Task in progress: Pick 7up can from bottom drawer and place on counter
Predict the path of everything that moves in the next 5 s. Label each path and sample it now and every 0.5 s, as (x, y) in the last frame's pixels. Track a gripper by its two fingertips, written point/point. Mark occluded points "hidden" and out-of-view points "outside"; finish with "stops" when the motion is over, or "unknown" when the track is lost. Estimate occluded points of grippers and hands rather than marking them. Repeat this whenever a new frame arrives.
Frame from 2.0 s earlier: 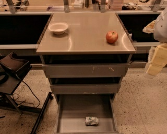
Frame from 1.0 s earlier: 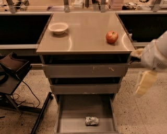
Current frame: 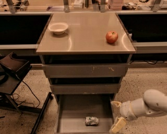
robot gripper: (111, 132)/(111, 103) (107, 133)/(108, 107) (102, 133)/(104, 111) (98, 131)/(102, 111) (93, 124)/(105, 103) (93, 120)/(107, 101) (92, 117)/(106, 99) (92, 114)/(106, 97) (92, 111)/(105, 95) (93, 116)/(105, 100) (90, 117)/(102, 101)

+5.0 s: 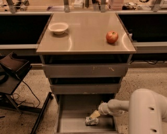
silver and green 7up can: (92, 121) (92, 121) (92, 121) (92, 120) (92, 119) (93, 118) (93, 116) (95, 114) (98, 105) (95, 102) (95, 102)
robot gripper: (90, 117)/(102, 101) (89, 121)/(98, 104) (88, 123)/(97, 106) (88, 123)/(96, 107) (88, 122)/(94, 109) (89, 120)/(93, 111) (89, 119)/(93, 111) (91, 116)/(95, 109) (93, 107)/(98, 100) (90, 104)/(96, 97) (90, 104)/(97, 96)

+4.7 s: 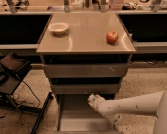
silver and green 7up can: (94, 101) (95, 102) (95, 107) (93, 115) (85, 113) (84, 110) (85, 96) (85, 76) (84, 54) (84, 48) (85, 32)
robot gripper: (89, 103)/(96, 96) (90, 105)/(98, 97) (89, 111)/(97, 101) (87, 120)/(94, 107) (79, 120)/(86, 104) (77, 116)/(84, 101) (78, 102)/(85, 87) (79, 82)/(86, 66) (77, 61)/(86, 43) (78, 55)/(86, 38) (79, 40)/(86, 22)

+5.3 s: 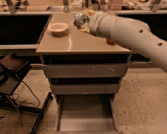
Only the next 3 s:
silver and green 7up can: (84, 21) (85, 13) (87, 19) (89, 31) (91, 36) (91, 37) (91, 38)
robot gripper: (78, 28)/(86, 11) (79, 20)/(85, 3) (81, 24)/(86, 9) (84, 35)/(88, 23) (85, 41)/(90, 28) (85, 42)/(90, 28) (85, 43)/(89, 29)

